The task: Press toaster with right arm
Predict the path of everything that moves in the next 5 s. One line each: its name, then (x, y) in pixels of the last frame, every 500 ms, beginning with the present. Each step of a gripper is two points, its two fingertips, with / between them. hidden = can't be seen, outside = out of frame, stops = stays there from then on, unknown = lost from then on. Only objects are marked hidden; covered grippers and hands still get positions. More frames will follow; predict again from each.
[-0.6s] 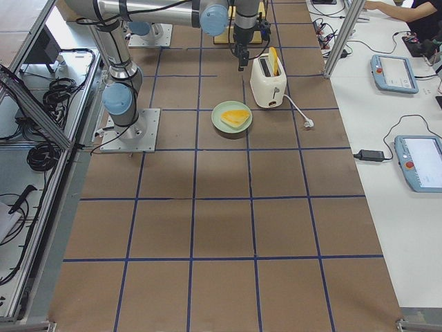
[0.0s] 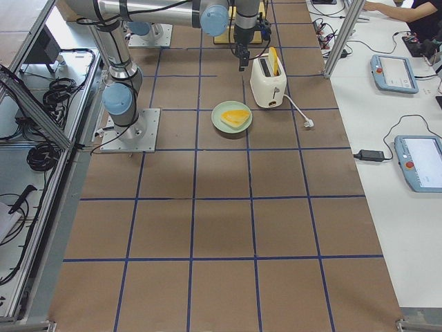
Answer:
black robot gripper: (240, 71)/(243, 71) (256, 74)/(259, 74) (271, 78)/(274, 78) (283, 82)/(286, 82) (281, 85)/(284, 85) (279, 88)/(282, 88) (278, 90)/(281, 90) (277, 92)/(279, 92) (276, 95)/(278, 95) stops

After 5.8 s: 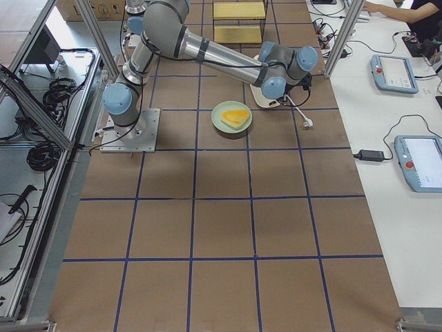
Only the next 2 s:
black robot gripper: (276, 94)/(279, 94) (272, 86)/(275, 86) (268, 78)/(271, 78) (248, 73)/(251, 73) (233, 71)/(236, 71)

